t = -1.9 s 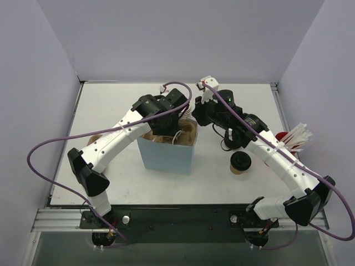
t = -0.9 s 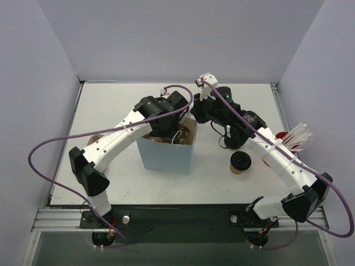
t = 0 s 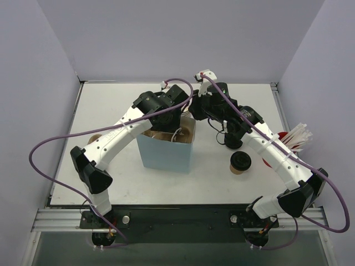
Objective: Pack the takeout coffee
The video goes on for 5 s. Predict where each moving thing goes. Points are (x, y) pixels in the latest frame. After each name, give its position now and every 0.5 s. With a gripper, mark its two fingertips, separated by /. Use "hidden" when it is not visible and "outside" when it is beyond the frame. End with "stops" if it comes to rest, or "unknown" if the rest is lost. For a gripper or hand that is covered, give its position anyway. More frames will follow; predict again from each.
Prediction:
robot's left gripper: (159, 129)/(173, 131) (161, 128)/(173, 129) (156, 130)/(164, 130) (161, 132)/(165, 131) (163, 125)/(167, 125) (160, 123)/(165, 123) (149, 117)/(154, 117) (133, 117)/(138, 116) (122, 123)/(128, 121) (122, 124)/(128, 122) (123, 125)/(130, 123)
robot's right gripper: (190, 108)/(190, 108) (190, 111)/(190, 111) (190, 113)/(190, 113) (190, 114)/(190, 114) (189, 112)/(189, 112) (186, 108)/(189, 108) (192, 116)/(192, 116) (177, 127)/(177, 127) (178, 124)/(178, 124) (180, 124)/(180, 124) (179, 118)/(179, 118)

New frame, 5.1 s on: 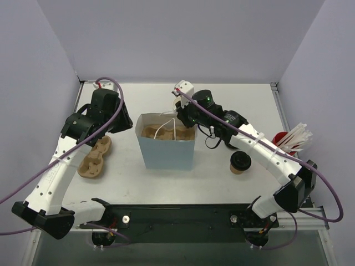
light blue paper bag: (166, 141) (167, 141) (168, 141) (171, 133) (172, 144) (174, 145) (174, 144) (174, 144) (172, 142) (168, 140) (167, 140)
brown cardboard cup carrier: (168, 135) (168, 135) (168, 136) (171, 128) (172, 138) (174, 141) hidden hidden hidden hidden hidden
robot's left gripper: (124, 125)/(132, 123) (129, 125)/(139, 123) (139, 127)/(143, 127) (145, 117)/(145, 117) (145, 126)/(145, 126) (145, 133)/(145, 133) (141, 125)/(148, 125) (139, 128)/(147, 127) (145, 125)/(145, 125) (140, 122)/(142, 122) (130, 121)/(149, 121)
robot's right gripper: (178, 116)/(178, 116) (186, 117)/(194, 114) (192, 126)/(199, 126) (196, 121)/(196, 121) (197, 127)/(197, 127) (199, 129)/(199, 129) (197, 124)/(202, 124) (200, 119)/(209, 119) (208, 119)/(216, 119) (214, 126)/(223, 125) (232, 136)/(250, 138)

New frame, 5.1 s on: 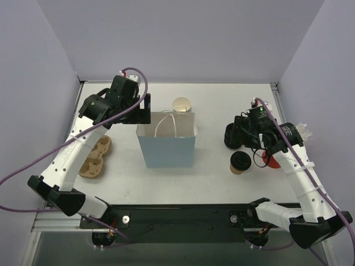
light blue paper bag: (167, 140) (167, 140) (167, 140) (167, 140) (167, 140) (168, 139) (171, 139) (175, 141) (174, 141) stops
brown coffee cup with black lid: (240, 163) (240, 163) (240, 163) (240, 163) (238, 160) (234, 142) (217, 122) (196, 123) (182, 122) (167, 129) (165, 136)
robot's left gripper: (127, 119)/(149, 120) (114, 123)/(137, 123) (114, 125)/(137, 125) (116, 124)/(139, 125) (122, 122)/(143, 124) (134, 121)/(143, 122) (146, 121)/(146, 121) (148, 124)/(148, 124) stops
robot's right gripper: (234, 141)/(255, 144) (234, 156)/(253, 159) (233, 157)/(251, 158) (234, 159)/(248, 160) (232, 158)/(247, 159) (234, 141)/(249, 141) (223, 124)/(238, 120) (197, 128)/(212, 122) (180, 123)/(193, 115) (167, 137)/(177, 127) (168, 142)/(178, 130)

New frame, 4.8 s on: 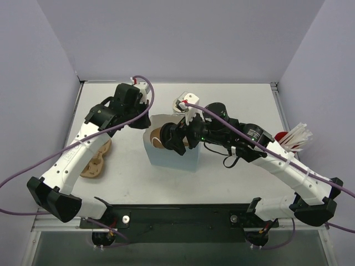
light blue paper bag: (172, 143) (172, 143) (172, 144) (175, 141) (177, 138) (178, 143) (179, 148) (183, 151) (180, 155) (179, 157) (179, 158)
brown cardboard cup carrier: hidden hidden hidden hidden (177, 140) (179, 142) (181, 144) (183, 147) (181, 148) stops
brown coffee cup with black lid: (164, 136) (166, 137) (169, 136) (178, 130) (190, 122) hidden hidden hidden hidden hidden hidden
robot's left gripper: (150, 124)/(150, 124) (148, 121)/(154, 122) (148, 121)/(151, 122) (154, 118)/(154, 118) (159, 114)/(159, 114) (161, 120)/(161, 120) (160, 134)/(160, 134) (160, 139)/(160, 139) (155, 145)/(155, 145) (153, 149)/(153, 149) (154, 150)/(154, 150)
robot's right gripper: (167, 143)/(177, 131) (169, 143)/(180, 131) (171, 144)/(181, 132) (178, 136)/(190, 124) (190, 133)/(202, 122) (185, 145)/(194, 132) (183, 158)/(188, 143) (180, 158)/(184, 142) (178, 160)/(180, 145) (178, 163)/(178, 148) (174, 160)/(173, 146)

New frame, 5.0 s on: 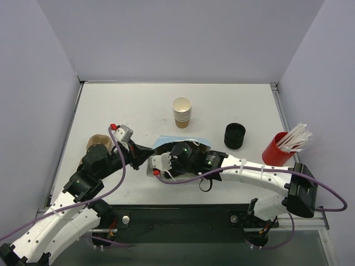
robot's right gripper: (174, 161)/(173, 146) (173, 160)/(171, 145) (182, 155)/(182, 140) (192, 153)/(192, 138) (192, 157)/(191, 142) (191, 158)/(190, 143) (190, 156)/(189, 142) (189, 154)/(188, 140) (190, 154)/(189, 140) stops

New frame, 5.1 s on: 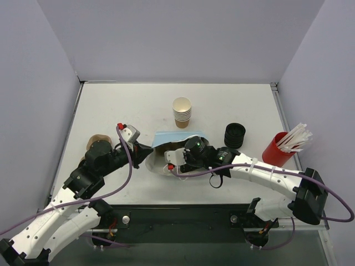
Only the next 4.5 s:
robot's right gripper: (193, 155)/(191, 141) (193, 155)/(192, 141) (194, 155)/(192, 140) (192, 153)/(191, 139) (191, 152)/(190, 138) (190, 151)/(190, 138) (188, 150)/(189, 136) (188, 149)/(188, 135) (188, 149)/(189, 134) (190, 152)/(192, 135)

